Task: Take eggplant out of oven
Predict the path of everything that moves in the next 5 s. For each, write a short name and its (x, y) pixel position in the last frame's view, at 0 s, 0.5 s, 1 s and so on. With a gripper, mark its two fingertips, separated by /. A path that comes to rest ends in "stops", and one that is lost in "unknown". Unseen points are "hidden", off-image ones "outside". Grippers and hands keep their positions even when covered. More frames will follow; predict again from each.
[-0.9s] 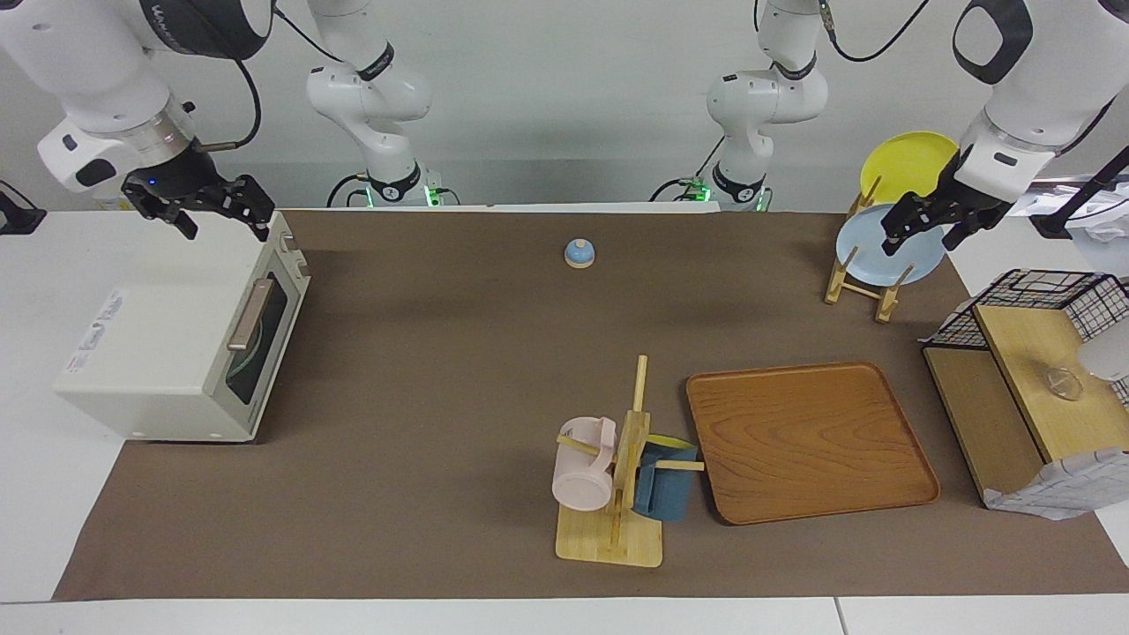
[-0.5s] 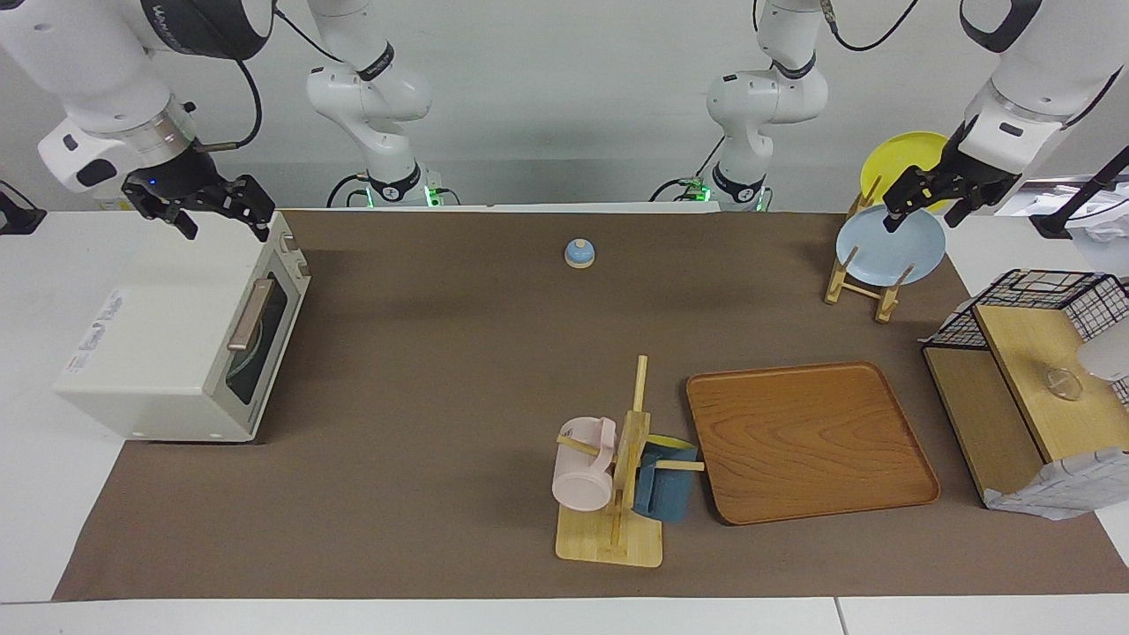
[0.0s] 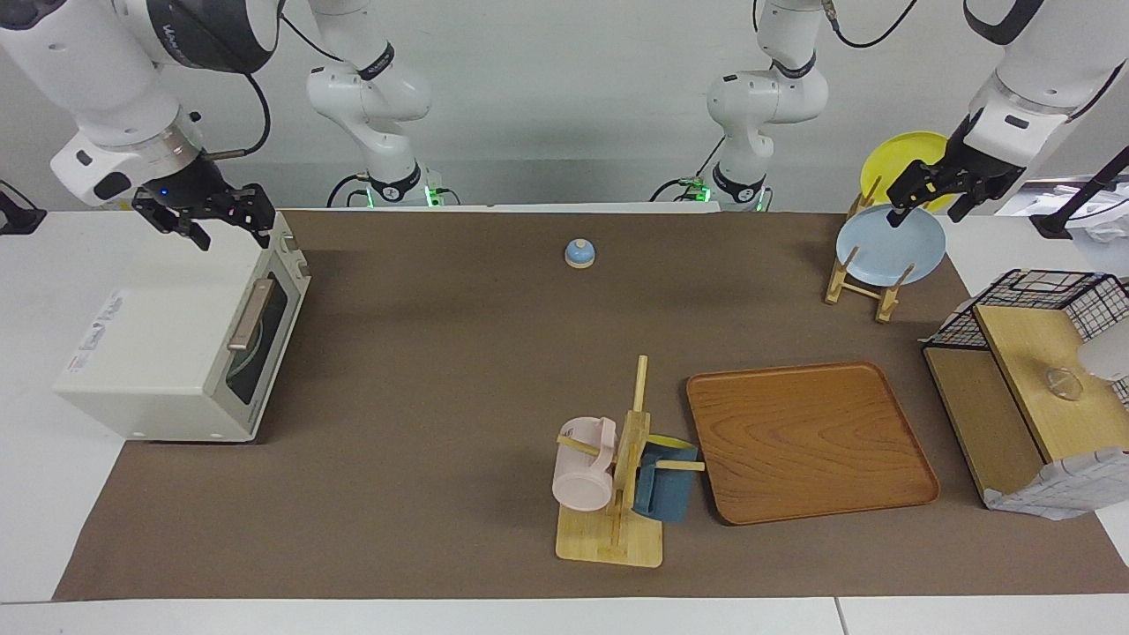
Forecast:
toaster oven door: (263, 332) (263, 332) (263, 332) (260, 335) (305, 352) (315, 361) stops
light green plate: hidden hidden hidden hidden (245, 342) (255, 347) (261, 349) (261, 351) (300, 354) (470, 336) (572, 352)
dark eggplant: hidden hidden hidden hidden (229, 346) (236, 351) (240, 355) (242, 356) (287, 357) (458, 339) (561, 354)
robot's right gripper: (206, 245)/(264, 243) (239, 301)/(241, 301) (246, 314)/(246, 314) (259, 319)/(260, 319) (348, 363)/(348, 363) (390, 386)/(392, 386) (295, 346)/(332, 349) (295, 354)/(328, 357) (322, 348)/(324, 348) (523, 327)/(524, 328) (621, 362)/(624, 363)

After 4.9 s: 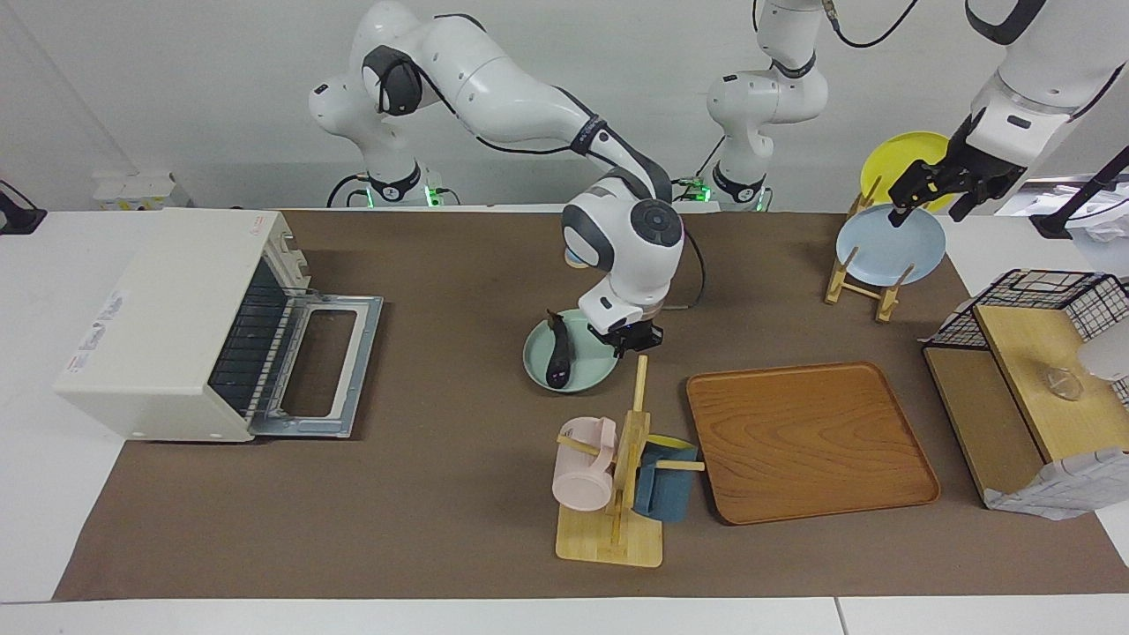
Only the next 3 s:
toaster oven door: (317, 365) (317, 365) (317, 365) (317, 365) (315, 364) (293, 349) (269, 335)
dark eggplant: (559, 353) (565, 357) (570, 360) (570, 363) (588, 370) (726, 392) (802, 418)
robot's left gripper: (897, 222)/(955, 216) (853, 264)/(908, 258) (596, 331)/(642, 327) (552, 358)/(588, 355) (566, 364)/(581, 363) (731, 389)/(745, 384) (801, 418)/(817, 416)
robot's right gripper: (615, 355)/(617, 355) (609, 370)/(632, 375) (450, 372)/(458, 373) (391, 376)/(391, 377) (370, 370)/(371, 370) (348, 351)/(348, 351) (254, 311)/(277, 311)

